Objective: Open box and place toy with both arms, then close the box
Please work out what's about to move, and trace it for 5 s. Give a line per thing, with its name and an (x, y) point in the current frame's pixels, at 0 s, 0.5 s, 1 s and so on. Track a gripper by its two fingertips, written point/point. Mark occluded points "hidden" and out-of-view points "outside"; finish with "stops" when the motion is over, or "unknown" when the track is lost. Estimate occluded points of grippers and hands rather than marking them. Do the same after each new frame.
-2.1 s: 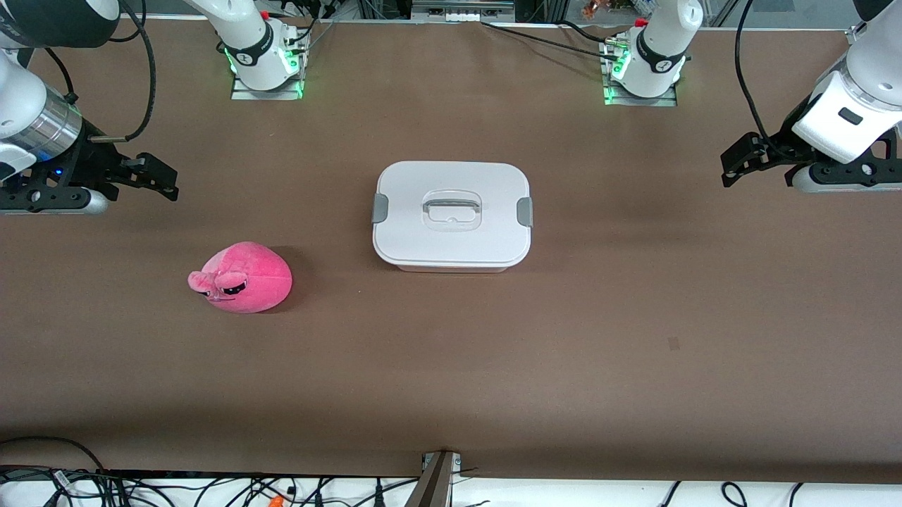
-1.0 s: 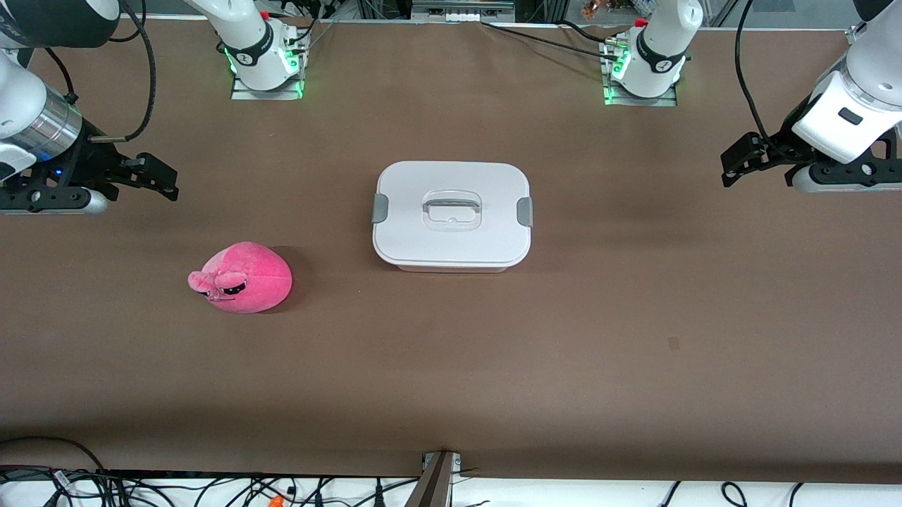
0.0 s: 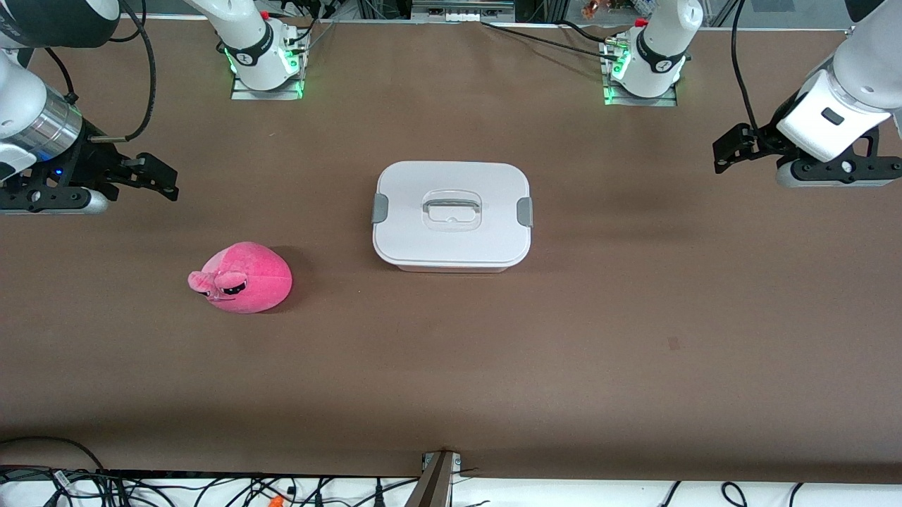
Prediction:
white box lid with handle: (452, 213) (452, 213) (452, 213) (452, 213) (452, 213) (452, 213) (452, 213) (452, 212) (455, 206) (488, 191) (593, 190)
robot's left gripper: (718, 168)/(776, 167) (719, 168)/(778, 183) (697, 163)/(750, 192) (628, 160)/(667, 198) (535, 180)/(551, 224) (467, 174)/(475, 215) (460, 189)/(466, 226) (456, 199)/(457, 209) (456, 203)/(456, 205) (479, 173)/(479, 176) (574, 163)/(575, 166)
robot's right gripper: (119, 195)/(173, 196) (119, 195)/(173, 196) (119, 195)/(174, 196) (127, 196)/(181, 195) (153, 216)/(204, 216) (173, 226)/(220, 222) (201, 241)/(243, 237) (205, 255)/(246, 251) (212, 264)/(247, 260) (221, 266)/(232, 264) (218, 268)/(222, 267)

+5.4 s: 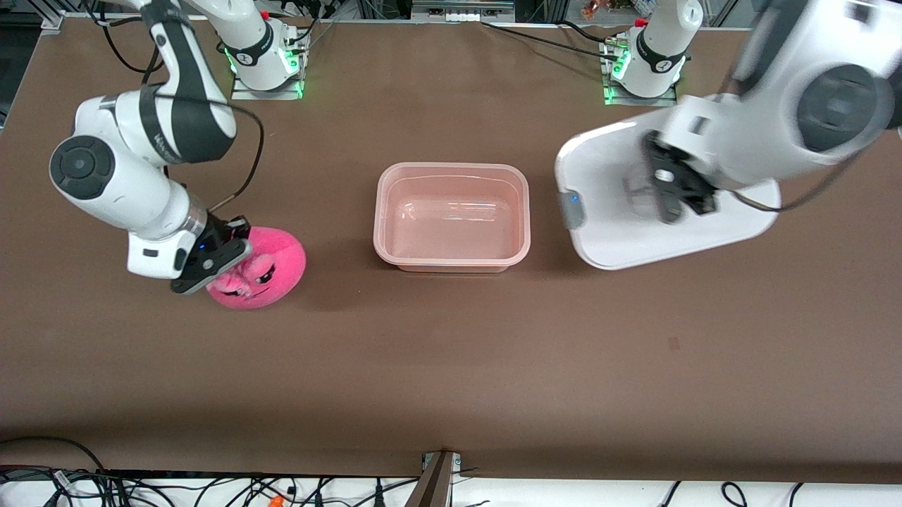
white box lid with handle: (667, 189) (691, 198) (715, 207) (727, 211) (727, 211) (727, 211) (727, 211) (693, 211) (586, 216) (493, 211) (457, 205)
pink plush toy: (258, 268) (321, 246) (384, 224) (419, 215) (426, 224) (438, 229) (449, 228) (451, 225) (451, 225) hidden hidden
robot's left gripper: (669, 179)/(670, 183) (751, 210)/(752, 214) (738, 211)/(739, 215) (740, 211)/(740, 215) (740, 211)/(741, 215) (740, 211)/(741, 215) (740, 211)/(741, 215) (711, 207)/(711, 211) (591, 214)/(590, 217) (497, 211)/(497, 214) (452, 198)/(452, 200)
robot's right gripper: (234, 260)/(238, 257) (315, 222)/(317, 219) (411, 187)/(412, 183) (418, 196)/(419, 192) (426, 222)/(427, 217) (443, 247)/(453, 224) (442, 250)/(461, 217) (336, 255)/(376, 224) (210, 234)/(264, 213) (111, 155)/(165, 150) (102, 159)/(159, 157)

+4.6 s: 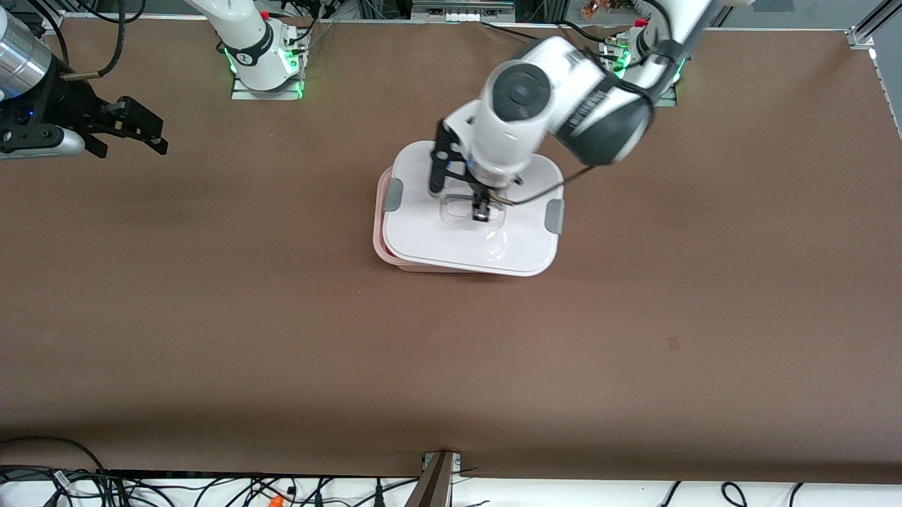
white box lid with handle: (474, 208) (452, 204) (451, 206) (452, 208) stops
robot's left gripper: (480, 203)/(479, 206) (452, 196)/(452, 199) (453, 196)/(453, 199) (457, 199)/(457, 201) (458, 203)/(457, 206) stops
robot's right gripper: (108, 153)/(163, 150) (101, 160)/(158, 159) (97, 164)/(154, 163) stops

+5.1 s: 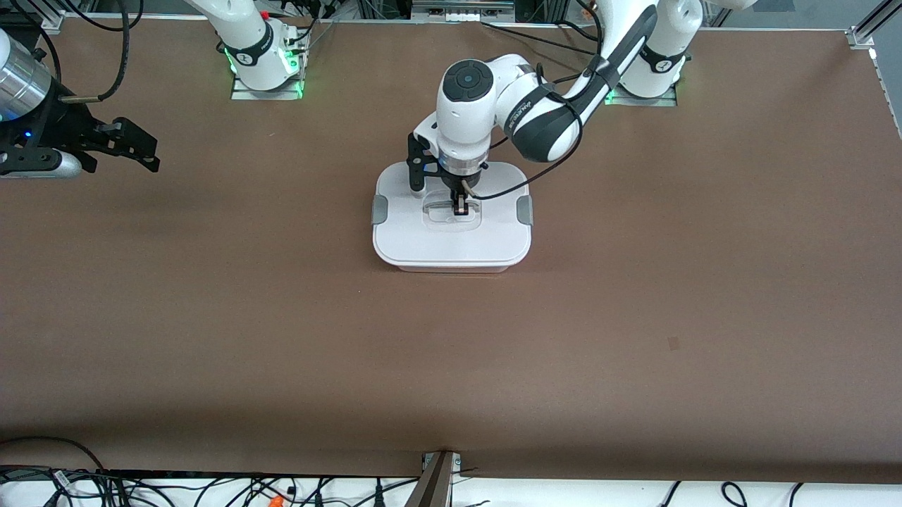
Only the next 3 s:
robot's left gripper: (457, 207)/(457, 209) (457, 195)/(460, 221) (516, 172)/(531, 211) (615, 177)/(651, 215) (681, 167)/(730, 201) (742, 183)/(797, 201) (753, 184)/(811, 190)

